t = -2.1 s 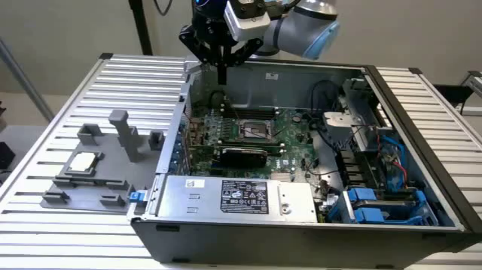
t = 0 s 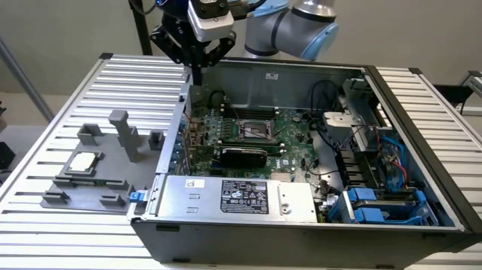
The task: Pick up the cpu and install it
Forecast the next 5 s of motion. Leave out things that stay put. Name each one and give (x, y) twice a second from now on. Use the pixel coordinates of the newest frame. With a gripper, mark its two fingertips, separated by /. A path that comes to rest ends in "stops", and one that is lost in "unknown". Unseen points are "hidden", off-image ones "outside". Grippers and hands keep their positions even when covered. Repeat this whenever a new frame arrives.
gripper: (200, 84)/(200, 84) (187, 84)/(186, 84) (173, 84)/(173, 84) (160, 84)/(160, 84) (146, 84)/(146, 84) (133, 85)/(132, 85) (119, 85)/(119, 85) (105, 85)/(105, 85) (91, 85)/(91, 85) (77, 85)/(77, 85) (64, 86)/(63, 86)

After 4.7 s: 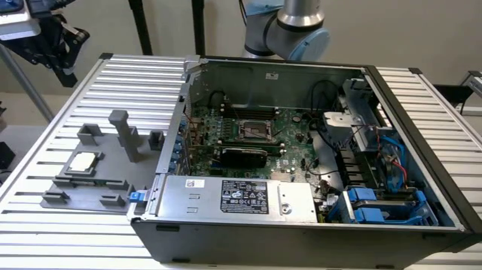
gripper: (72, 86)/(72, 86) (58, 87)/(58, 87) (45, 87)/(44, 87) (42, 87)/(41, 87) (42, 87)/(41, 87) (42, 87)/(41, 87) (48, 88)/(35, 87) (54, 87)/(28, 85) (58, 86)/(22, 84) (61, 89)/(22, 87) (64, 94)/(25, 91)

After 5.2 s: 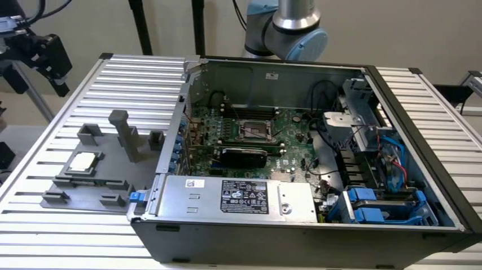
gripper: (65, 95)/(27, 93) (67, 99)/(30, 97) (69, 104)/(32, 102) (70, 111)/(33, 108) (73, 116)/(37, 113) (80, 120)/(44, 118) (83, 124)/(47, 121) (85, 128)/(50, 125) (86, 132)/(52, 129) (88, 135)/(54, 133) (89, 139)/(55, 137)

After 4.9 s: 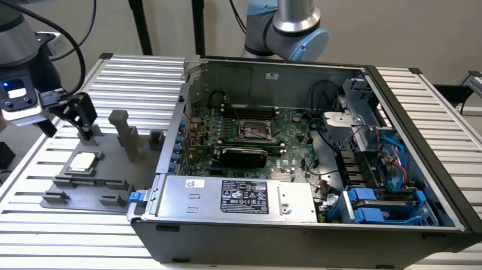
gripper: (89, 138)/(55, 136) (90, 142)/(57, 139) (92, 145)/(59, 142) (92, 148)/(59, 145) (90, 150)/(58, 148) (91, 153)/(59, 151) (93, 155)/(62, 153) (95, 158)/(64, 156) (97, 159)/(66, 157) (98, 161)/(68, 159) (99, 164)/(70, 162)

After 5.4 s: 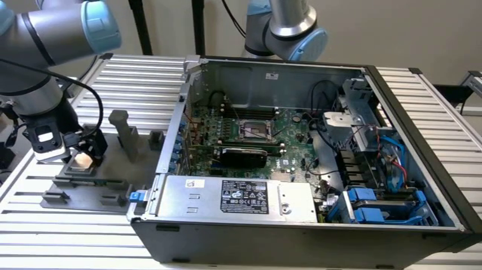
silver square CPU: (83, 161) (83, 161) (83, 161) (83, 161) (83, 161) (83, 161) (82, 161) (82, 160) (80, 157) (76, 151) (71, 143)
gripper: (99, 164)/(70, 162) (99, 164)/(69, 162) (99, 164)/(69, 162) (98, 164)/(69, 162) (97, 164)/(71, 163) (95, 165)/(74, 163) (95, 165)/(74, 163) (95, 165)/(74, 163) (93, 162)/(72, 161) (89, 156)/(68, 154) (85, 149)/(63, 147)

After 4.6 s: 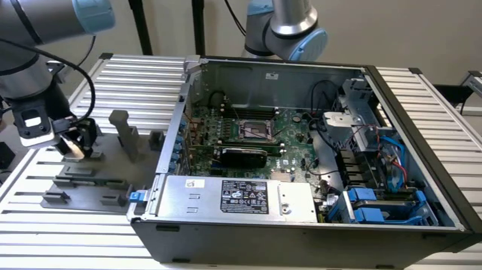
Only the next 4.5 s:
silver square CPU: (75, 149) (70, 142) (66, 134) (63, 127) (66, 119) (70, 111) (76, 102) (84, 92) (93, 81) (102, 69)
gripper: (88, 155)/(67, 153) (84, 148)/(62, 146) (81, 140)/(58, 139) (77, 133)/(54, 131) (78, 124)/(54, 123) (85, 116)/(60, 114) (93, 107)/(67, 105) (102, 97)/(75, 95) (111, 86)/(83, 84) (122, 75)/(92, 72)

